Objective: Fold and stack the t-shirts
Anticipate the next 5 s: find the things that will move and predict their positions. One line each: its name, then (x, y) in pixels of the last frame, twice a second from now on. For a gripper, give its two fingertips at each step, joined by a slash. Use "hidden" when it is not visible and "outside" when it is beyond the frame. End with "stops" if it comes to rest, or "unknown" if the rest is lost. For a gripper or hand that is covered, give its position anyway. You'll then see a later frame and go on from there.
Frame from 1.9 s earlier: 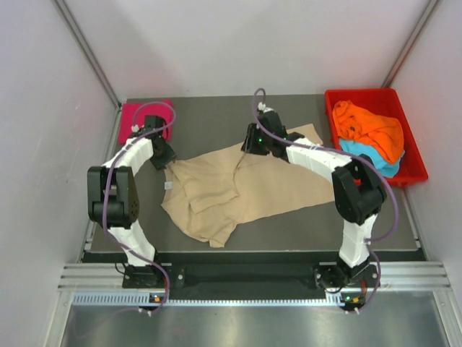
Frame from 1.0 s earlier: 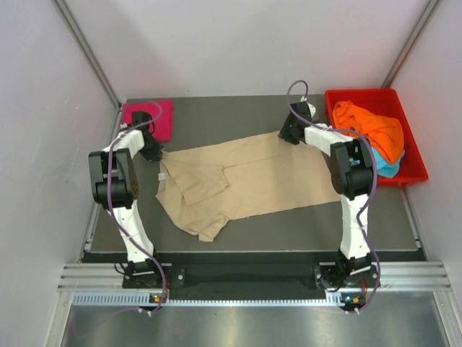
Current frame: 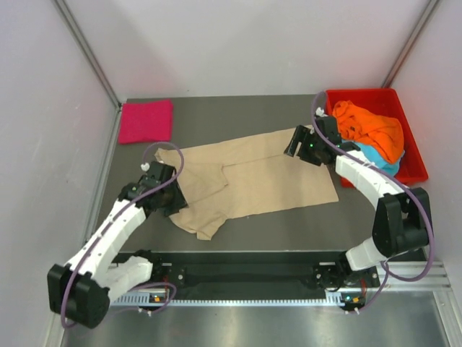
robot's left gripper: (179, 210)/(187, 206) (188, 235)/(198, 230) (173, 217)/(181, 209) (165, 217)/(170, 207) (167, 216)/(173, 208) (180, 213)/(186, 207) (193, 221)/(199, 217) (195, 224)/(202, 219) (197, 221)/(203, 218) (197, 216)/(197, 216) (195, 221)/(205, 217)
robot's right gripper: (286, 152)/(302, 158) (274, 163)/(289, 166) (217, 215)/(225, 203) (203, 234)/(208, 221) (207, 217)/(207, 217) (221, 193)/(221, 193) (223, 199)/(223, 199) (224, 200)/(224, 200) (224, 201)/(224, 201) (224, 200)/(224, 200) (233, 201)/(233, 201)

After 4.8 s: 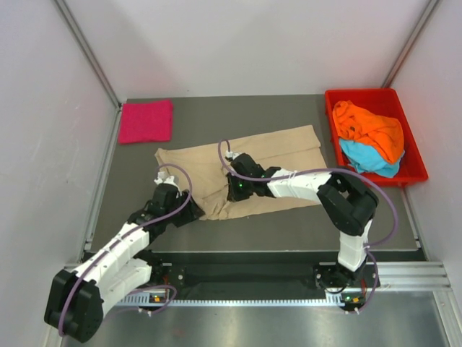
robot's left gripper: (194, 218)/(204, 213) (197, 219)/(205, 216) (199, 216)/(205, 214) (199, 213)/(204, 211) (198, 208)/(203, 205) (200, 189)/(200, 189) (192, 188)/(193, 188) (197, 190)/(205, 188) (207, 179)/(215, 177) (210, 183)/(217, 181) (216, 183)/(216, 183)
robot's right gripper: (228, 199)/(228, 199) (233, 201)/(233, 201) (233, 201)/(233, 201) (232, 201)/(232, 201) (232, 201)/(232, 201) (233, 201)/(233, 201) (233, 197)/(233, 197) (241, 203)/(241, 203) stops

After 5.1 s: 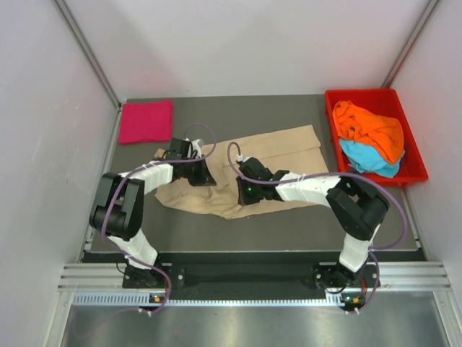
robot's left gripper: (216, 183)/(216, 183) (194, 167)/(194, 167) (180, 176)/(180, 176) (179, 176)/(179, 176) (179, 176)/(179, 176) (170, 182)/(170, 182) (169, 183)/(169, 183) (164, 167)/(164, 167) (168, 165)/(168, 165) (166, 161)/(166, 161) (163, 161)/(163, 161)
robot's right gripper: (239, 202)/(241, 202) (270, 171)/(283, 176) (325, 189)/(335, 197) (333, 194)/(341, 202) (334, 196)/(339, 202) (338, 201)/(338, 201) (336, 195)/(336, 195) (330, 170)/(330, 170) (326, 164)/(326, 164) stops

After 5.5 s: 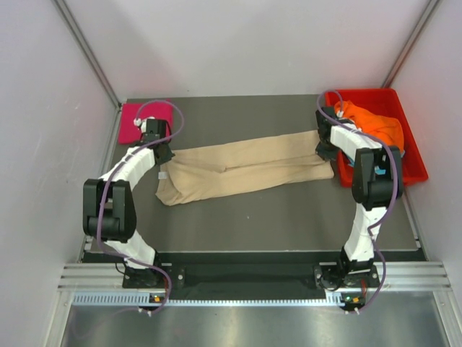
robot's left gripper: (165, 160)/(165, 160) (167, 163)/(167, 163) (168, 162)/(168, 162) (168, 160)/(168, 160) (169, 160)/(169, 160) (167, 158)/(167, 158) (167, 157)/(167, 157) (169, 154)/(169, 154) (169, 148)/(173, 146) (158, 170)/(170, 166) (173, 202)/(186, 195)
robot's right gripper: (327, 160)/(327, 160) (325, 153)/(332, 156) (323, 152)/(329, 155) (320, 152)/(326, 156) (323, 159)/(323, 159) (326, 158)/(326, 158) (325, 156)/(327, 158) (320, 162)/(324, 163) (320, 168)/(323, 169) (318, 165)/(326, 170) (319, 171)/(327, 176)

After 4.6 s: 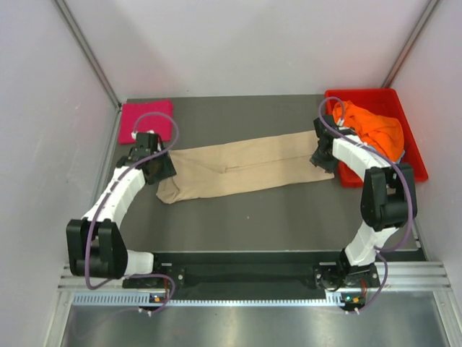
robot's left gripper: (162, 179)/(174, 174) (175, 205)/(187, 197) (168, 206)/(179, 198) (157, 200)/(166, 194) (156, 196)/(166, 190) (170, 206)/(175, 202) (156, 198)/(158, 193) (165, 202)/(166, 196) (166, 206)/(166, 199) (165, 200)/(165, 199) (156, 193)/(156, 193)
robot's right gripper: (318, 166)/(326, 171) (320, 171)/(328, 176) (324, 174)/(329, 177) (329, 178)/(329, 178) (332, 184)/(332, 184) (335, 189)/(335, 189) stops

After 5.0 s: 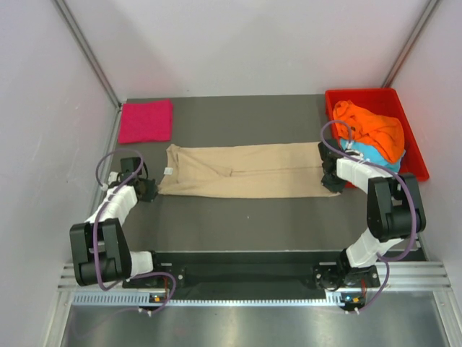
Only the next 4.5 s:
robot's left gripper: (156, 192)/(156, 192) (156, 203)/(156, 203) (149, 180)/(156, 172) (171, 155)/(180, 146) (186, 158)/(194, 153) (180, 156)/(188, 152) (180, 160)/(188, 157) (197, 156)/(197, 156) (191, 168)/(191, 168) (184, 180)/(185, 180)
robot's right gripper: (336, 191)/(336, 191) (336, 198)/(336, 198) (334, 190)/(341, 193) (266, 146)/(276, 146) (238, 148)/(248, 146) (237, 149)/(245, 147) (236, 150)/(245, 148) (232, 150)/(240, 147) (214, 166)/(217, 164) (203, 179)/(207, 177)

